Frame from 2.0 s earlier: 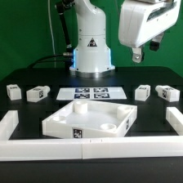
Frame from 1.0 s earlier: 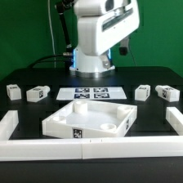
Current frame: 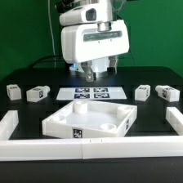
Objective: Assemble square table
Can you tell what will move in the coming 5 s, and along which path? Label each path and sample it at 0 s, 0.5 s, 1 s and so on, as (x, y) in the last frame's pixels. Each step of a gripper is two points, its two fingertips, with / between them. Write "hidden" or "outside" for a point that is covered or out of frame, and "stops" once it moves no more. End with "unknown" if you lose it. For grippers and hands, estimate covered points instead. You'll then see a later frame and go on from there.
white square tabletop: (91, 120) (91, 120) (91, 120) (91, 119) (90, 118) (89, 118) (90, 118) (112, 122) (132, 123) (140, 124) (140, 124)
gripper: (93, 80)/(110, 75) (109, 99)/(118, 93) (105, 101)/(115, 94) (108, 114)/(118, 107) (112, 111)/(113, 110) (112, 111)/(113, 110) (113, 111)/(114, 110) (128, 112)/(128, 112) (132, 114)/(132, 113) (141, 114)/(141, 113) (143, 117)/(139, 110)

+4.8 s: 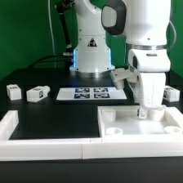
gripper: (142, 116)/(139, 111) (144, 119)/(138, 109) (144, 119)/(138, 109) (160, 93)/(164, 86) (165, 95)/(177, 90) (179, 89)/outside (173, 88)/outside (162, 84)/(180, 83) (170, 86)/outside (170, 90)/outside (166, 94)/outside

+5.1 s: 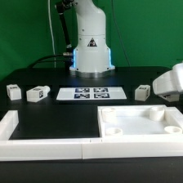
white table leg: (168, 93) (168, 93) (168, 92) (154, 67) (151, 63) (152, 59) (157, 60) (169, 67) (172, 77) (172, 91) (175, 102)
gripper: (167, 94)/outside (171, 94)/(180, 93) (171, 94)/(180, 93) (158, 66)/(168, 66) (150, 59)/(161, 58) (146, 47)/(160, 46) (150, 46)/(164, 45) (171, 47)/outside (164, 57)/(179, 56) (165, 76)/(179, 75) (167, 84)/(181, 82)

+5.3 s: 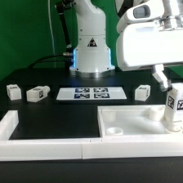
white table leg: (176, 107) (176, 110) (175, 111) (175, 112) (174, 114) (174, 114) (174, 114) (175, 114) (176, 114) (175, 114) (175, 115)
gripper: (171, 89)/outside (171, 92)/outside (162, 93)/outside (161, 93)/outside (164, 94)/outside (156, 97)/outside (165, 101)/outside (170, 101)/outside (172, 100)/outside (172, 102)/outside (168, 102)/outside

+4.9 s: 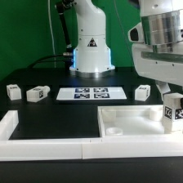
gripper: (172, 102)/outside (160, 102)/outside (160, 106)/outside (169, 105)/outside (167, 104)/outside (170, 103)/(181, 107) (161, 103)/outside (160, 107)/outside (167, 106)/outside (169, 105)/outside (168, 104)/(178, 108)

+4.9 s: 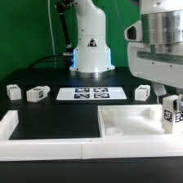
gripper: (167, 104)/(178, 108) (163, 103)/(181, 110) (154, 105)/outside (155, 107)/outside (165, 107)/(181, 106) (167, 106)/(181, 108) (168, 104)/(175, 110) (170, 103)/(171, 109) (171, 103)/(171, 110) (164, 84)/(166, 92) (164, 83)/(166, 92)

